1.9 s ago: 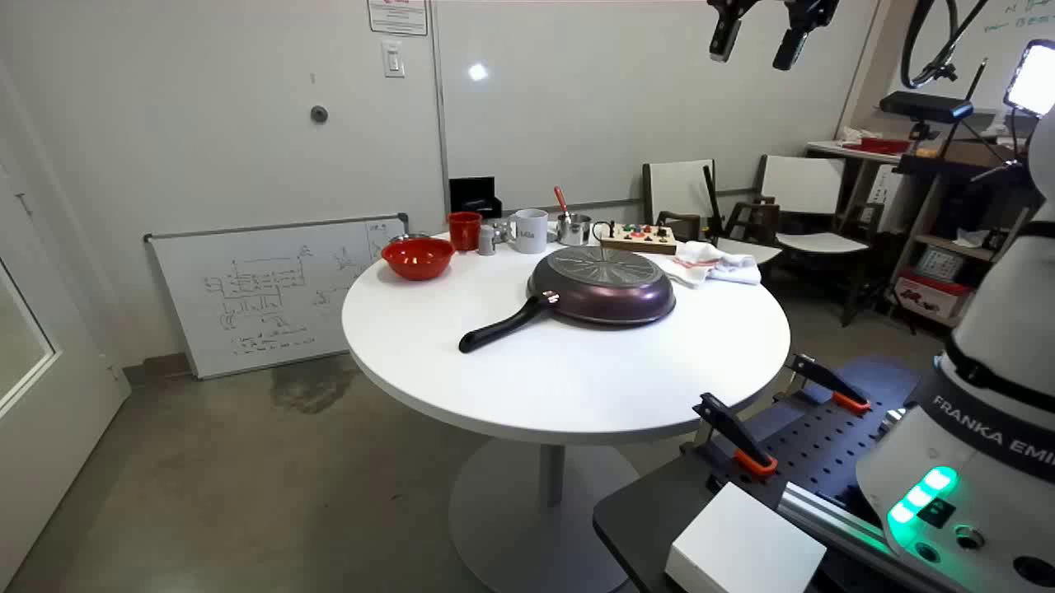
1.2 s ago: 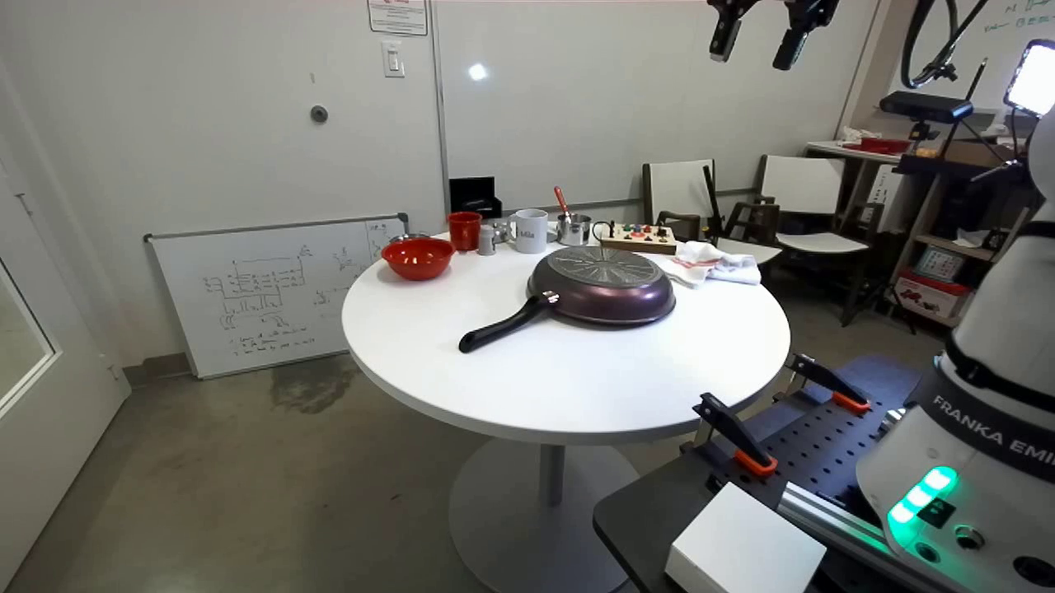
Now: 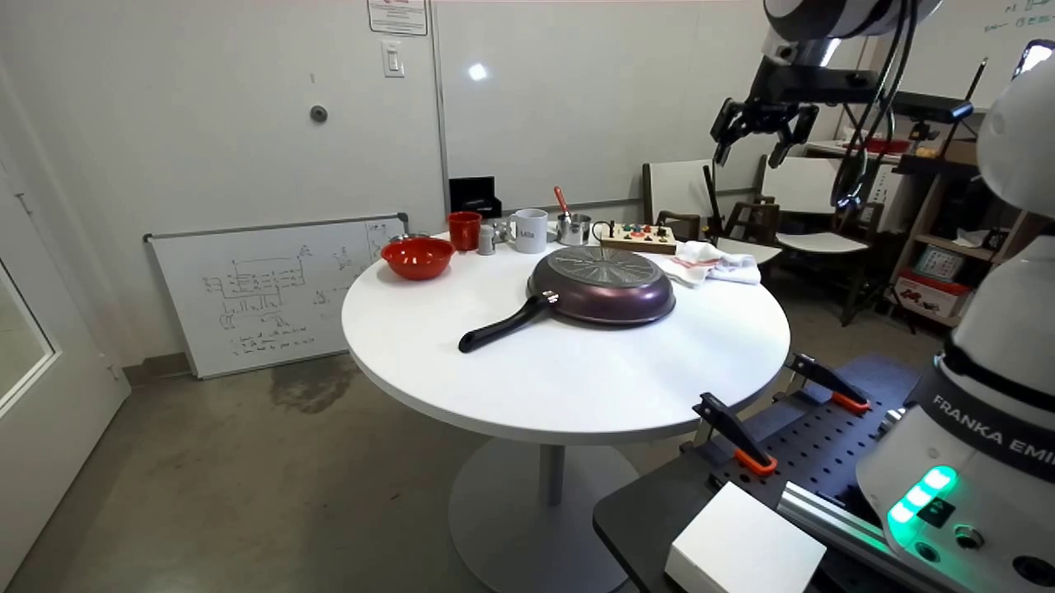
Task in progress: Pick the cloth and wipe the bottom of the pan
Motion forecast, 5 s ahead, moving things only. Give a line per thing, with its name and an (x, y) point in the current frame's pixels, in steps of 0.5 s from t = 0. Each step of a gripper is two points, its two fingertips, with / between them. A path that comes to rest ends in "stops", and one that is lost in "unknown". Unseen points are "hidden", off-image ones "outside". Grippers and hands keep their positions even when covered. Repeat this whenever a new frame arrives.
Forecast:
gripper: (769, 165)/(719, 165) (751, 200)/(707, 201) (751, 201)/(706, 201) (761, 214)/(717, 212) (740, 220)/(700, 215) (762, 241)/(722, 237) (755, 245)/(719, 233) (713, 251)/(679, 240) (711, 267)/(680, 266) (702, 248)/(672, 251) (722, 236)/(692, 245)

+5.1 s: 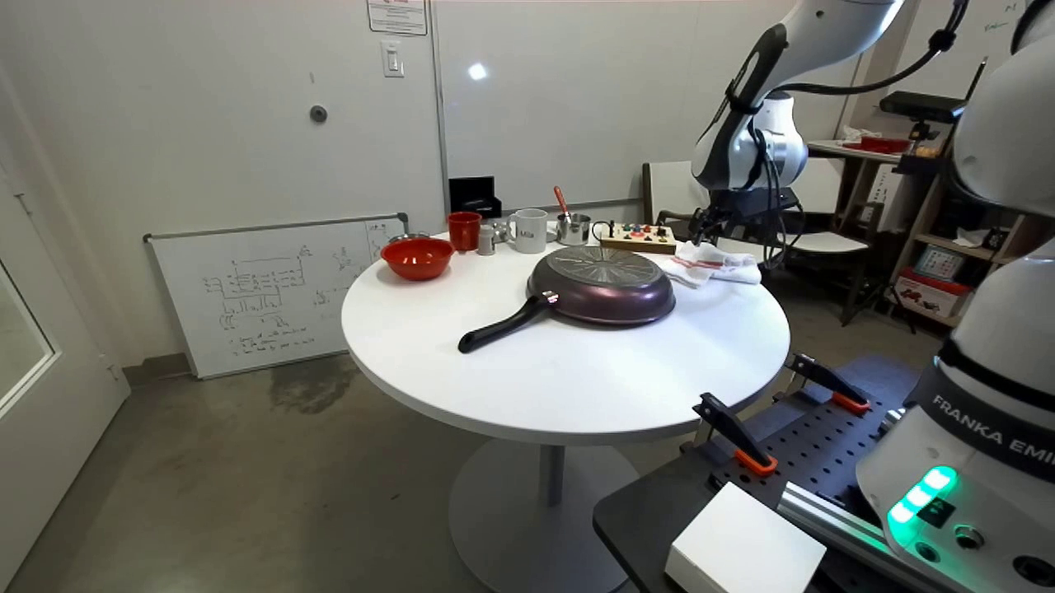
white cloth with red stripes: (710, 265) (710, 265) (710, 265) (710, 265) (709, 266) (705, 254) (700, 235) (688, 226) (664, 215) (647, 215) (638, 225)
gripper: (726, 235)/(696, 245) (740, 248)/(706, 255) (741, 254)/(706, 259) (734, 260)/(699, 264) (718, 274)/(696, 278) (704, 278)/(698, 279) (701, 242)/(700, 242) (687, 228)/(686, 228) (667, 218)/(667, 218) (647, 206)/(646, 205) (642, 227)/(641, 226)

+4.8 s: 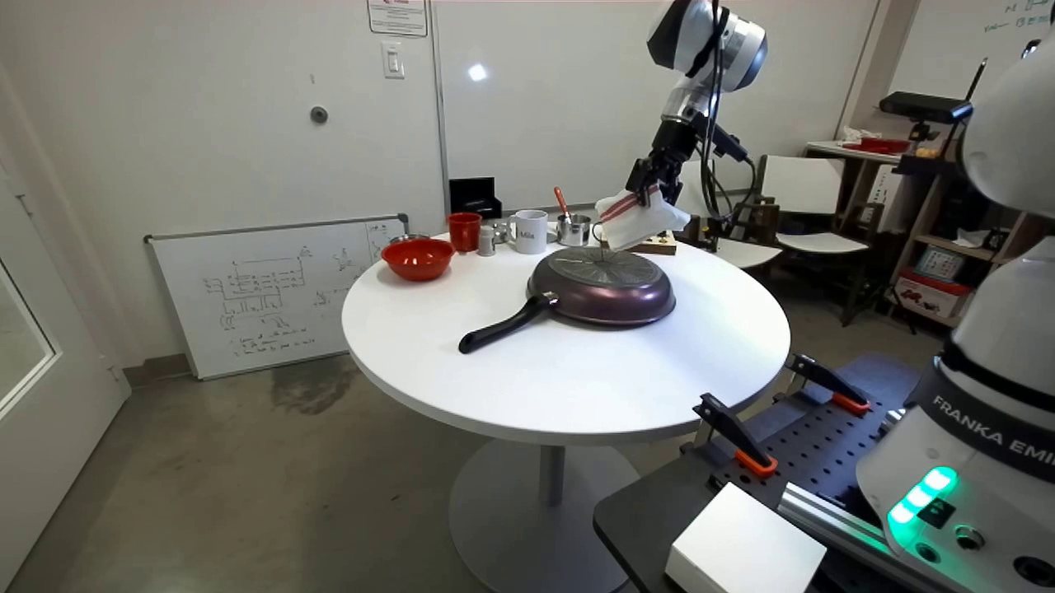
white cloth with red stripes: (638, 217) (638, 235) (632, 247) (625, 257) (623, 261) (625, 265) (635, 261) (639, 253) (614, 237) (588, 237) (592, 243)
gripper: (642, 219)/(642, 219) (643, 236)/(642, 235) (630, 250)/(629, 250) (624, 259)/(623, 258) (624, 265)/(623, 264) (626, 272)/(625, 271) (638, 270)/(637, 269) (645, 267)/(644, 267) (612, 233)/(610, 233) (586, 244)/(585, 244) (586, 271)/(585, 271)

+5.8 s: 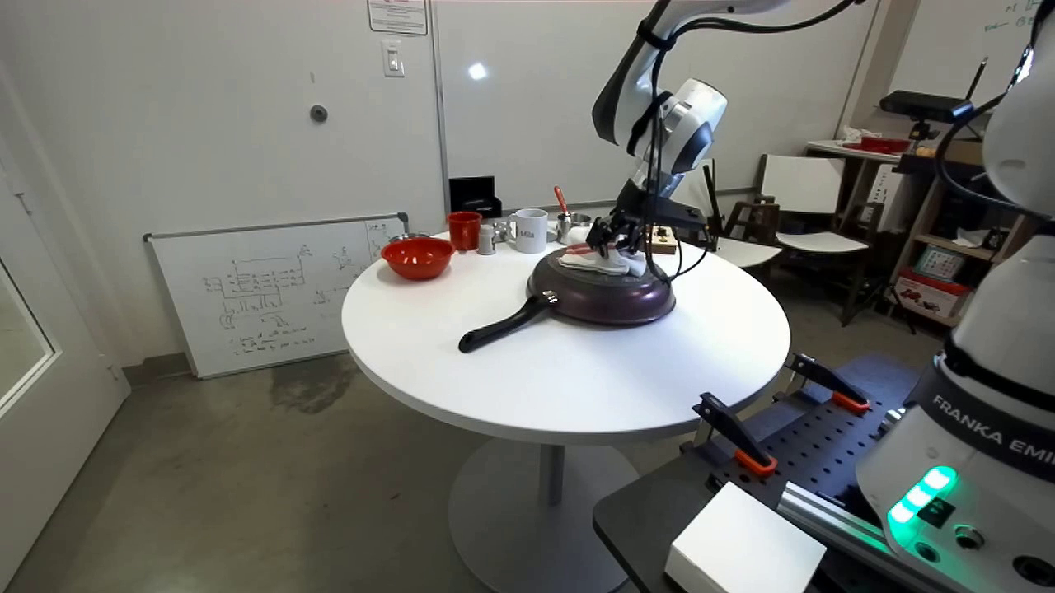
white cloth with red stripes: (598, 254) (605, 249) (612, 245) (614, 243) (606, 245) (595, 246) (581, 245) (576, 251) (577, 254) (580, 256) (592, 254)
gripper: (601, 263)/(600, 263) (618, 247)/(616, 247) (619, 248)/(618, 248) (618, 249)/(618, 249) (614, 262)/(613, 262) (598, 270)/(597, 270) (587, 250)/(586, 250) (580, 255)/(580, 255) (561, 267)/(561, 267) (571, 262)/(570, 262) (602, 262)/(601, 262)

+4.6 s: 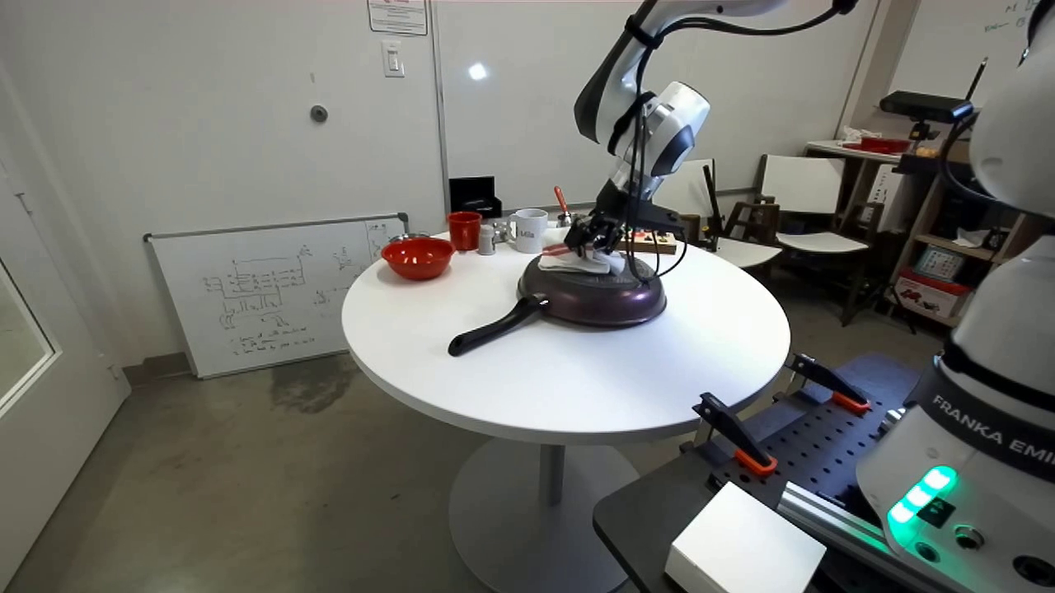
white cloth with red stripes: (580, 257) (594, 253) (609, 250) (612, 248) (570, 252) (582, 261) (621, 263) (647, 260) (610, 266) (580, 276) (582, 255)
gripper: (578, 263)/(577, 263) (608, 262)/(607, 262) (626, 263)/(625, 263) (620, 261)/(619, 261) (570, 260)/(570, 259) (574, 271)/(574, 271) (624, 274)/(624, 274) (650, 275)/(650, 275) (606, 274)/(606, 274) (579, 286)/(578, 286) (583, 266)/(583, 266)

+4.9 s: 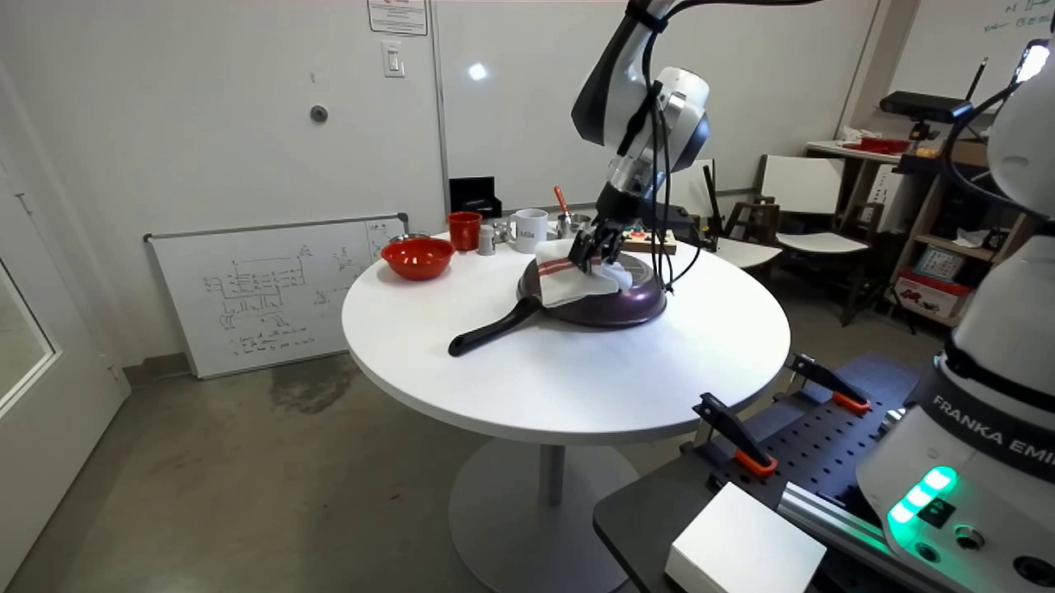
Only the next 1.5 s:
white cloth with red stripes: (579, 275) (591, 198) (658, 189) (712, 217)
gripper: (581, 278)/(581, 278) (592, 206)/(592, 206) (657, 193)/(657, 193) (712, 218)/(712, 218)

